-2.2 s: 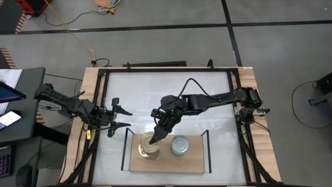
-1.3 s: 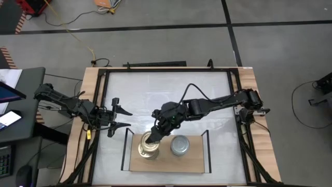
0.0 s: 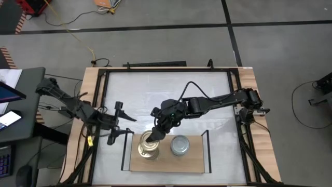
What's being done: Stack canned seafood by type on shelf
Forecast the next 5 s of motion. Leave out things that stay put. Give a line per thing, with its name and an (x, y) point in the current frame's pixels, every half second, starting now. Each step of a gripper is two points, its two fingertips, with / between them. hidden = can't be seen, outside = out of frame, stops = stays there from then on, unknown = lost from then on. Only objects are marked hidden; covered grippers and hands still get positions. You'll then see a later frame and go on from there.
gold pull-tab can: (150, 142) (150, 142) (149, 143) (148, 146) stops
robot's left gripper: (136, 121)/(134, 132) (138, 142)/(134, 151) (144, 147)/(138, 156) (145, 152)/(138, 161) (140, 154)/(134, 163) (139, 153)/(132, 162) (138, 153)/(132, 162) (133, 140)/(127, 150) (130, 120)/(127, 130) (129, 108)/(128, 117) (130, 115)/(128, 123)
robot's right gripper: (147, 141)/(151, 137) (147, 142)/(151, 137) (148, 144)/(151, 138) (148, 147)/(151, 140) (148, 146)/(151, 140) (151, 143)/(154, 137) (156, 131)/(158, 124) (176, 118)/(180, 107) (189, 112)/(193, 102) (193, 109)/(198, 100) (193, 110)/(199, 101)

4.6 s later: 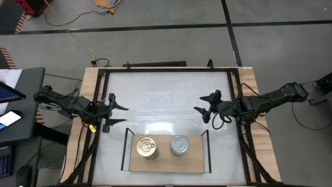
robot's left gripper: (129, 110)/(128, 119) (131, 116)/(129, 124) (132, 115)/(131, 123) (133, 118)/(131, 126) (133, 118)/(132, 126) (132, 113)/(132, 121) (132, 114)/(131, 122) (130, 107)/(131, 115) (131, 106)/(132, 114) stops
robot's right gripper: (194, 107)/(200, 98) (195, 107)/(201, 99) (196, 105)/(203, 97) (194, 105)/(202, 98) (196, 106)/(204, 98) (202, 107)/(208, 100) (202, 107)/(206, 99) (209, 101)/(213, 93) stops

